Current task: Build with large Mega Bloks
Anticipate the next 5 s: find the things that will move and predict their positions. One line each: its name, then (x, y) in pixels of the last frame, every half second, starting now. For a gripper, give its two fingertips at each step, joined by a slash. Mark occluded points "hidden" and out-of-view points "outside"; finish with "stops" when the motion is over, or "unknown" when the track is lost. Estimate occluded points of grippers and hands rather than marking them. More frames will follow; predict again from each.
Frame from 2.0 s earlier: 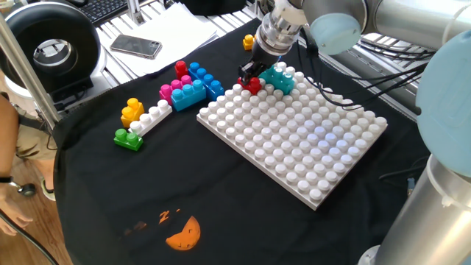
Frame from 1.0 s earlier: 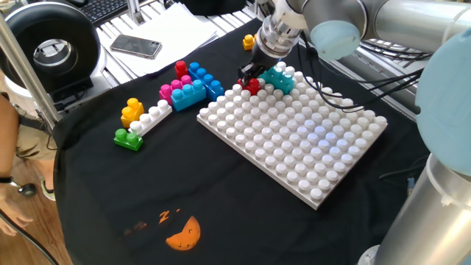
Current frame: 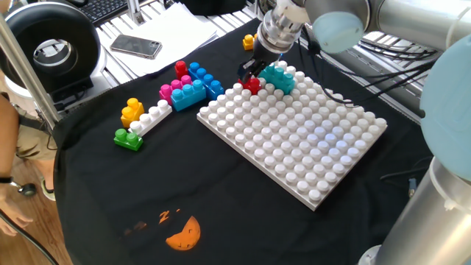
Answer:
gripper: (244, 81)/(252, 77) (245, 77)/(245, 77) (232, 76)/(233, 76) (219, 78)/(228, 73) (213, 77)/(226, 72) (211, 78)/(223, 73) (218, 82)/(231, 75) (212, 76)/(227, 69) (203, 78)/(218, 70) (204, 83)/(217, 75) (204, 86)/(216, 77)

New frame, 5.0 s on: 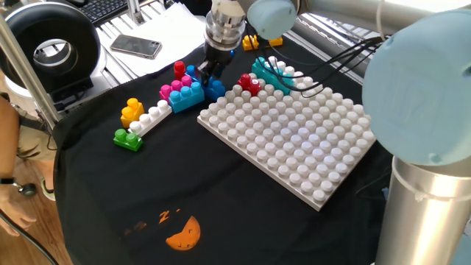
blue four-stud block: (205, 83) (206, 83) (210, 78) (222, 73) (238, 78) (250, 87) (255, 96) (256, 101) (255, 103) (254, 106) (254, 107)
gripper: (204, 85)/(216, 77) (205, 86)/(212, 81) (211, 81)/(212, 80) (225, 73)/(226, 73) (243, 77)/(243, 77) (254, 87)/(254, 87) (258, 95)/(259, 95) (260, 102)/(261, 101) (259, 103)/(260, 103) (258, 107)/(259, 106) (258, 109)/(258, 109)

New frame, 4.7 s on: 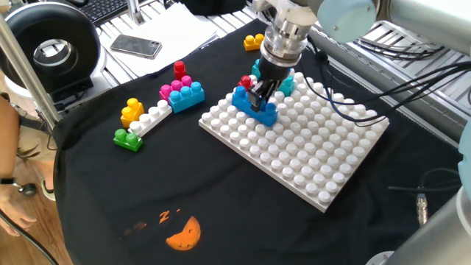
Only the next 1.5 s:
gripper: (258, 107)/(258, 107) (256, 111)/(261, 108) (254, 109)/(269, 96) (255, 93)/(257, 91)

